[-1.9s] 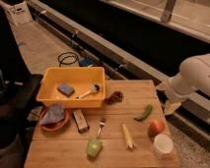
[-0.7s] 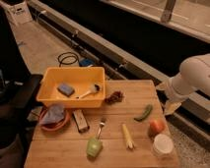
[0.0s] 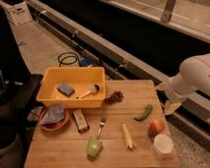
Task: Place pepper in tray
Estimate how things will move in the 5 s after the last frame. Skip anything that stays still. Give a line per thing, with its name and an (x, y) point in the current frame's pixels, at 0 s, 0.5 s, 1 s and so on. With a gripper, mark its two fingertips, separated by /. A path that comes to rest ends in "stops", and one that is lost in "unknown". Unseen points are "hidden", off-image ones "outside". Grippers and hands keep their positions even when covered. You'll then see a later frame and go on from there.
green chili pepper: (145, 114) (145, 114) (145, 114) (145, 114) (145, 114) (145, 114) (145, 114) (145, 114) (145, 114) (145, 110) (146, 101)
robot's right gripper: (165, 113)/(155, 89) (165, 113)/(155, 89) (147, 108)/(136, 87) (140, 108)/(129, 88) (137, 108)/(126, 90) (143, 112)/(133, 94) (146, 113)/(136, 95) (149, 114)/(140, 97) (148, 118)/(140, 101) (146, 117)/(142, 109) (145, 110)/(145, 109)

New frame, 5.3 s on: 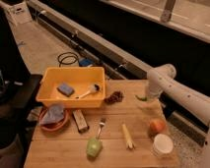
green chili pepper: (147, 95) (135, 79) (126, 73) (126, 73) (119, 69) (102, 71) (84, 74) (81, 74) (83, 80) (80, 83) (76, 85)
robot's right gripper: (146, 100)/(145, 99) (135, 82)/(135, 80) (125, 78)/(124, 77) (125, 78)/(124, 77) (120, 74)/(119, 73) (100, 70)/(99, 70) (82, 76)/(81, 75) (82, 76)/(81, 76) (85, 83)/(83, 81) (82, 91)/(72, 81) (82, 92)/(71, 81)

